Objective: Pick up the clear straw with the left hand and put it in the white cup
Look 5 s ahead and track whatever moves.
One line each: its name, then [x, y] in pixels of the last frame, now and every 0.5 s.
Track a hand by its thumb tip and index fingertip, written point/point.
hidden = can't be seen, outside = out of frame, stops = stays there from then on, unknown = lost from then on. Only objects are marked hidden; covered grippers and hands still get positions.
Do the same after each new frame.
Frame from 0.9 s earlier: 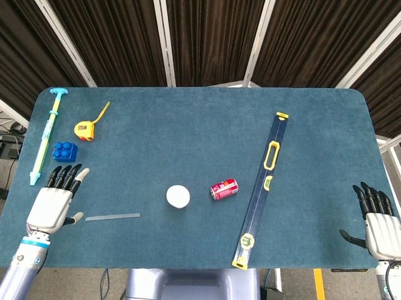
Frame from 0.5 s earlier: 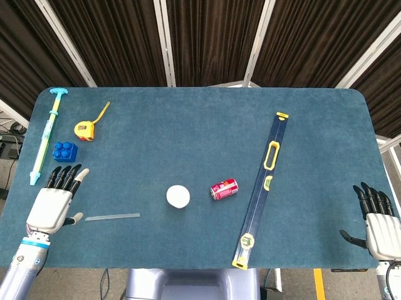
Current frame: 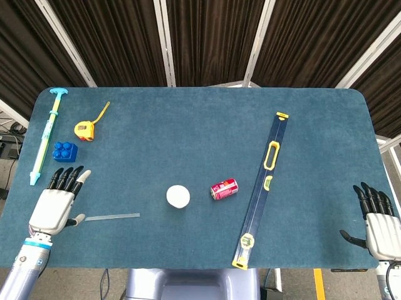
clear straw: [113, 217] [113, 217] [113, 217] [113, 217] [113, 217] [113, 217] [112, 217] [112, 219] [120, 204] [148, 189] [181, 187]
left robot hand: [84, 216]/[90, 171] [93, 221]/[98, 201] [102, 221]/[106, 208] [106, 219]/[108, 211] [108, 219]/[111, 212] [109, 219]/[111, 213] [110, 220]/[112, 215] [111, 220]/[113, 216] [122, 207]/[124, 201] [150, 193]/[150, 186] [182, 191]/[182, 184]

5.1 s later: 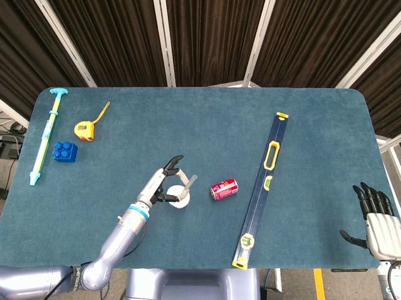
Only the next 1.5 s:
left robot hand: [187, 191]/[187, 184] [187, 194]/[187, 188] [181, 198]/[184, 172] [161, 197]/[168, 165]

